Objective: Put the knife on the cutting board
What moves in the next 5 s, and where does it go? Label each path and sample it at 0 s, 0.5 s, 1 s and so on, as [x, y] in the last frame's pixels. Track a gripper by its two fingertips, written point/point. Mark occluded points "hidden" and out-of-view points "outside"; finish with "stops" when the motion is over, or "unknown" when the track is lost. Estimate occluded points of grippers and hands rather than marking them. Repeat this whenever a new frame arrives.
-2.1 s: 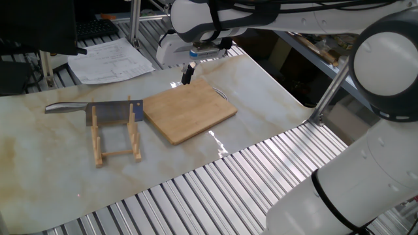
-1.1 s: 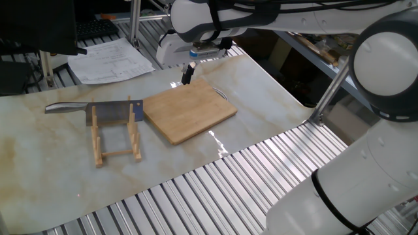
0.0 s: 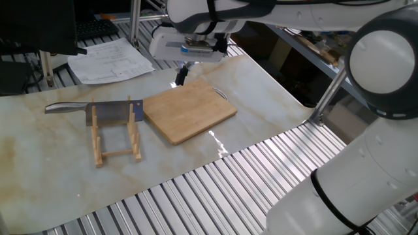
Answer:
gripper: [179, 85]/[179, 85] [168, 81]/[168, 81] [157, 73]/[157, 73] [156, 73]/[156, 73] [156, 73]/[156, 73] [155, 73]/[155, 73] [149, 73]/[149, 73] [132, 72]/[132, 72] [122, 71]/[122, 71] [117, 73]/[117, 73] [112, 73]/[112, 73]

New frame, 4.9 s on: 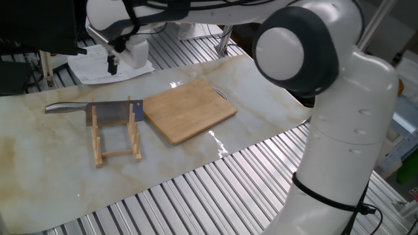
gripper: [112, 73]/[112, 73] [111, 75]/[111, 75] [111, 79]/[111, 79] [111, 82]/[111, 82] [112, 86]/[112, 86] [112, 87]/[112, 87] [113, 88]/[113, 88] [113, 88]/[113, 88] [113, 88]/[113, 88] [118, 97]/[107, 79] [121, 93]/[110, 75]

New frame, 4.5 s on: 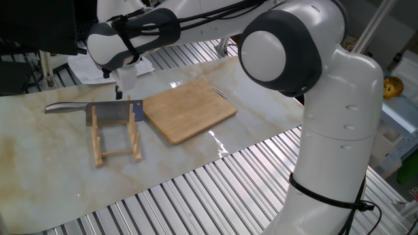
gripper: [118, 97]/[107, 79] [121, 93]/[110, 75] [126, 83]/[113, 64] [132, 72]/[116, 54] [135, 73]/[116, 56] [141, 75]/[117, 61] [147, 75]/[120, 64] [155, 75]/[126, 69] [161, 74]/[132, 71] [167, 71]/[139, 72] [171, 68]/[146, 73]

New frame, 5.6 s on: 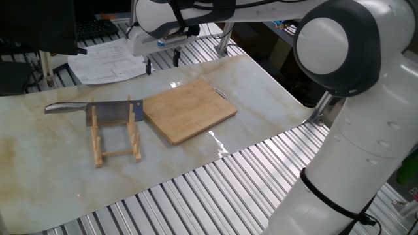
gripper: [174, 66]/[151, 74] [169, 67]/[144, 73] [162, 70]/[135, 72] [158, 73]/[130, 72] [150, 77]/[122, 72] [144, 81]/[117, 72] [139, 83]/[113, 72] [138, 83]/[113, 72] [137, 84]/[113, 71] [129, 90]/[106, 76] [122, 94]/[102, 79]

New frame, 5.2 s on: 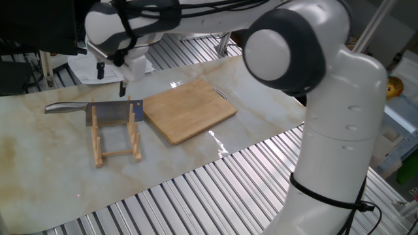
gripper: [121, 95]/[102, 80] [119, 99]/[102, 84] [116, 103]/[100, 88] [117, 107]/[102, 92] [118, 111]/[103, 96] [119, 117]/[104, 101] [120, 120]/[105, 104] [120, 121]/[106, 105] [120, 121]/[106, 105] [120, 121]/[106, 105] [114, 113]/[114, 112]

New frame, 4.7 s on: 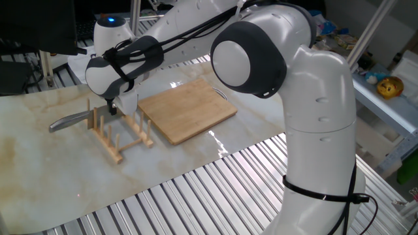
steel cleaver knife: [95, 115] [97, 112] [100, 108] [105, 101] [111, 94] [115, 92] [121, 92] [135, 91] [144, 89] [155, 86] [163, 87]
gripper: [113, 113]/[113, 113] [115, 110]/[115, 110] [119, 99]/[119, 99] [122, 93]/[122, 93] [124, 87]/[124, 87] [128, 83]/[127, 83] [132, 80]/[131, 80] [138, 76]/[138, 76] [144, 74]/[144, 74] [152, 73]/[151, 73] [155, 75]/[155, 76]

